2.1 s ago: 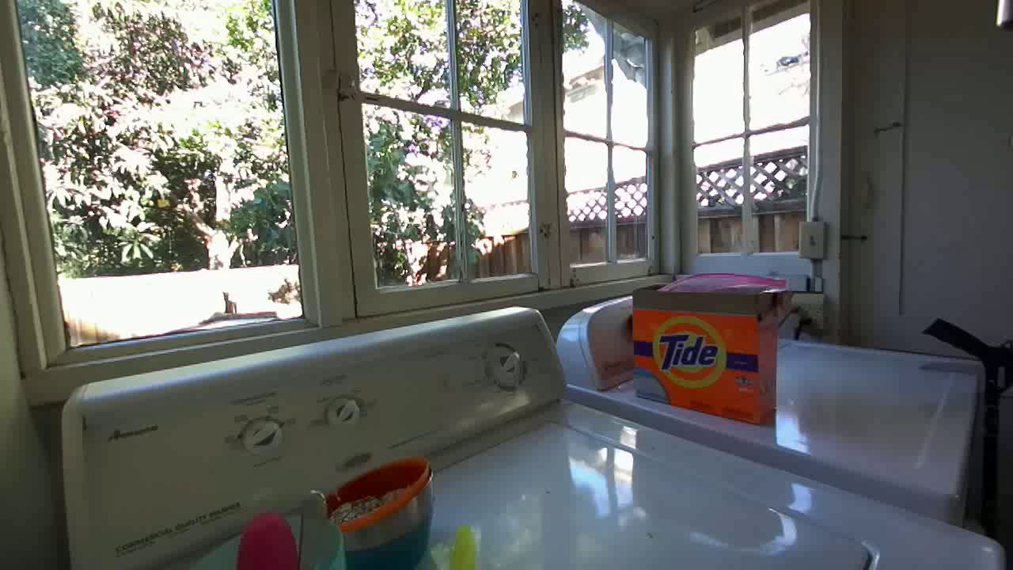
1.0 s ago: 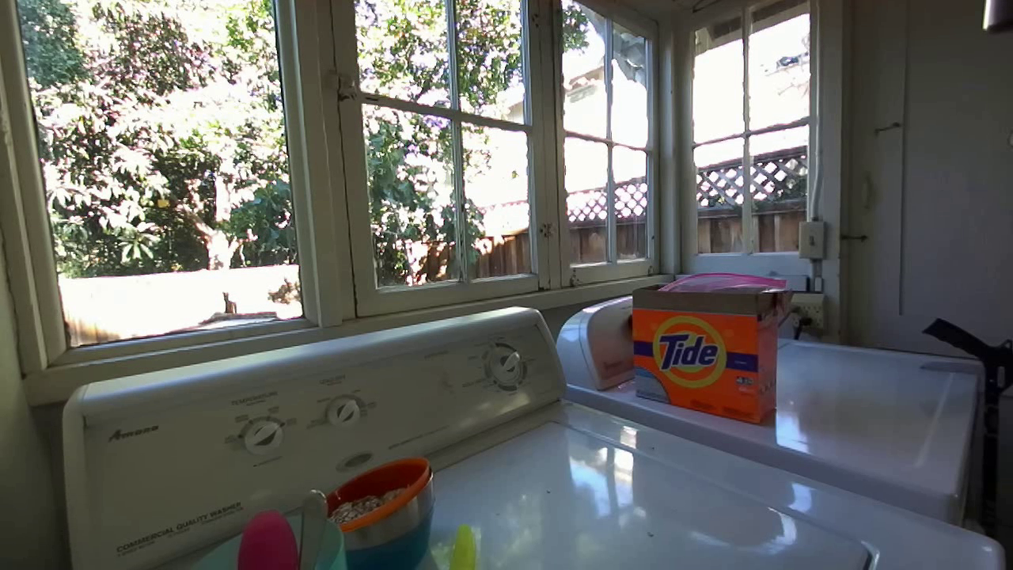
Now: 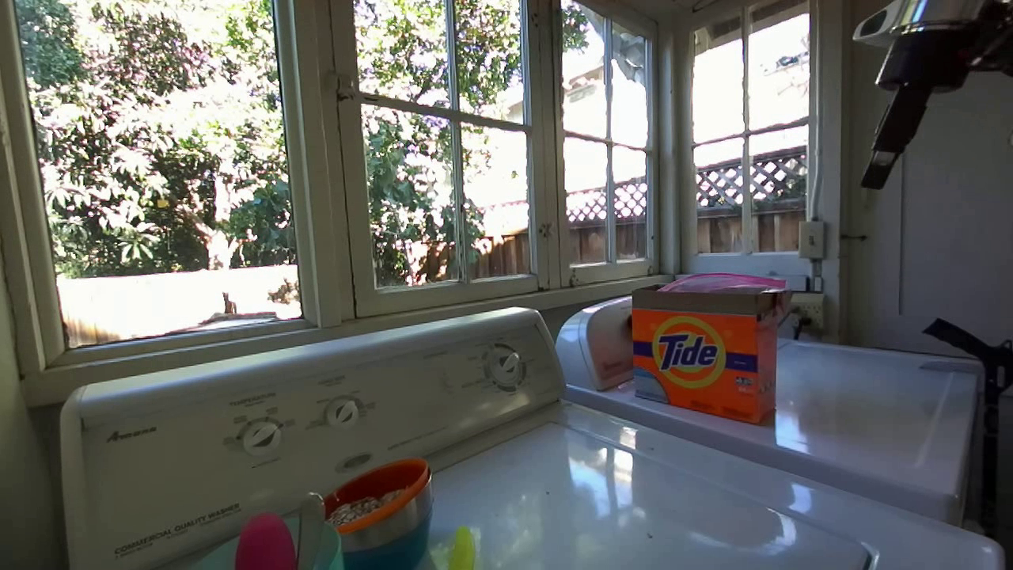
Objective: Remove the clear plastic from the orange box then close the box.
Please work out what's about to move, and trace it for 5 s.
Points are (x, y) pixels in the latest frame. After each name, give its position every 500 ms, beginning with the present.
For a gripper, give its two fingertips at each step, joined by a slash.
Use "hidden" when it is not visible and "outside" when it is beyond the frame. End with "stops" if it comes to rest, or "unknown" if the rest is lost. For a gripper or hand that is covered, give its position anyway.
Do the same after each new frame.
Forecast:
gripper: (871, 189)/(873, 189) (854, 194)/(854, 192) (844, 234)/(854, 238) (787, 230)/(799, 238) (771, 236)/(783, 245) (743, 261)/(749, 270) (737, 273)/(739, 281) (726, 282)/(723, 289) (721, 285)/(714, 291) (716, 291)/(704, 298) (711, 304)/(702, 309)

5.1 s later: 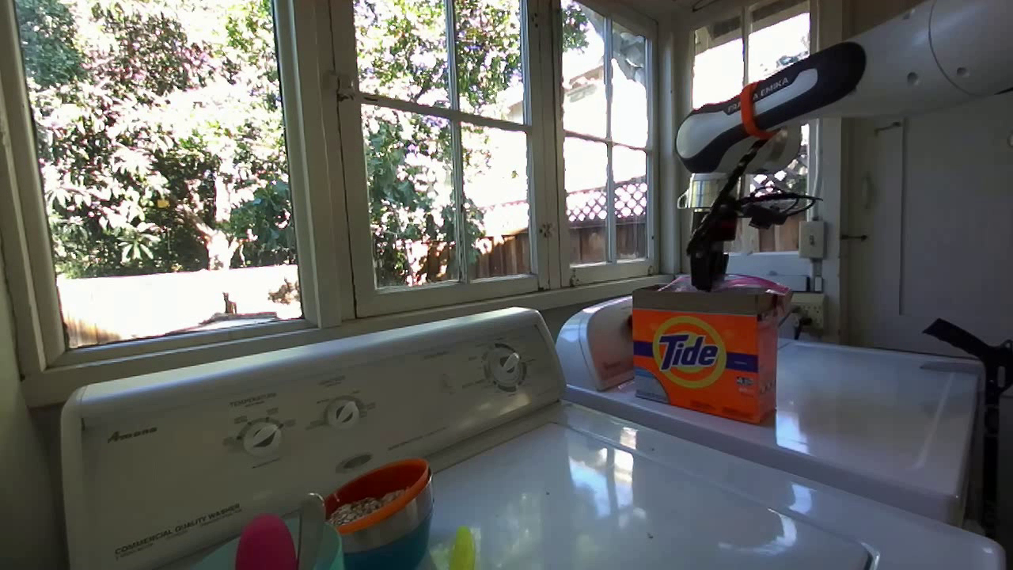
clear plastic zip bag with detergent and blue scoop: (715, 344) (716, 343) (719, 336) (723, 289) (729, 216) (717, 138) (693, 120) (661, 167) (642, 237) (619, 316) (614, 365)
gripper: (711, 307)/(705, 310) (715, 303)/(715, 304) (721, 292)/(720, 292) (721, 245)/(721, 245) (726, 171)/(725, 171) (717, 79)/(717, 79) (690, 69)/(690, 69) (668, 102)/(668, 102) (630, 190)/(630, 190) (609, 253)/(609, 253) (604, 304)/(603, 303)

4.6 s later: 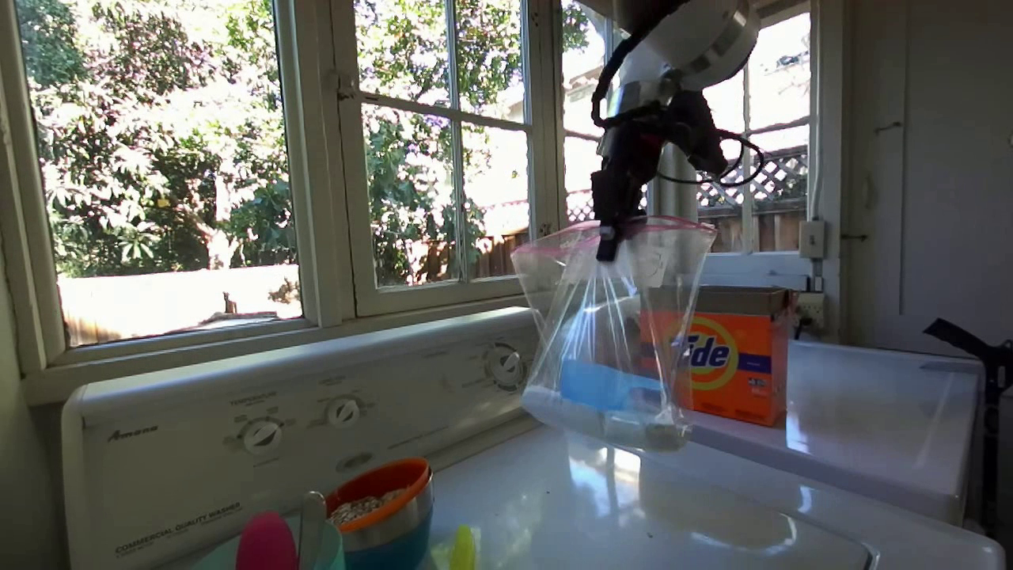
clear plastic zip bag with detergent and blue scoop: (613, 332) (614, 373) (615, 392) (619, 408) stops
gripper: (608, 265)/(608, 265) (603, 310)/(602, 310) (612, 335)/(612, 334) (624, 344)/(623, 343) (652, 307)/(643, 290) (685, 218)/(663, 199) (716, 207)/(679, 197) (718, 237)/(669, 225) (717, 255)/(663, 238) (723, 255)/(669, 237) (778, 275)/(723, 253)

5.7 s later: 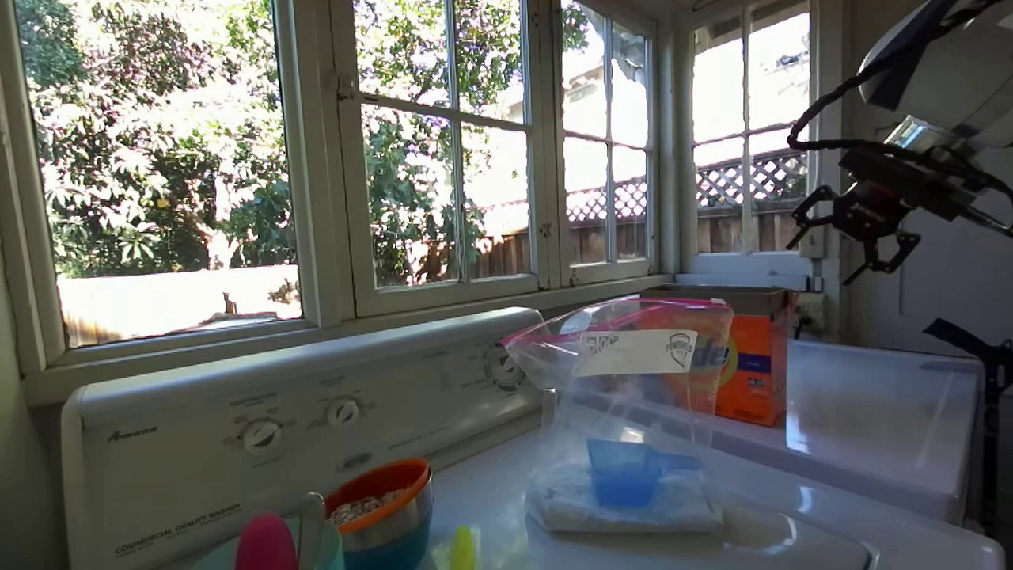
orange Tide box: (715, 355) (715, 355) (715, 355) (715, 355) (715, 355) (715, 355) (715, 354) (714, 352) (715, 338) stops
gripper: (843, 284)/(791, 251) (868, 293)/(813, 262) (850, 282)/(799, 251) (842, 299)/(791, 270) (827, 310)/(780, 281) (806, 314)/(764, 283) (794, 320)/(755, 289) (783, 311)/(749, 279) (778, 282)/(747, 248) (778, 253)/(747, 216) (793, 261)/(753, 226)

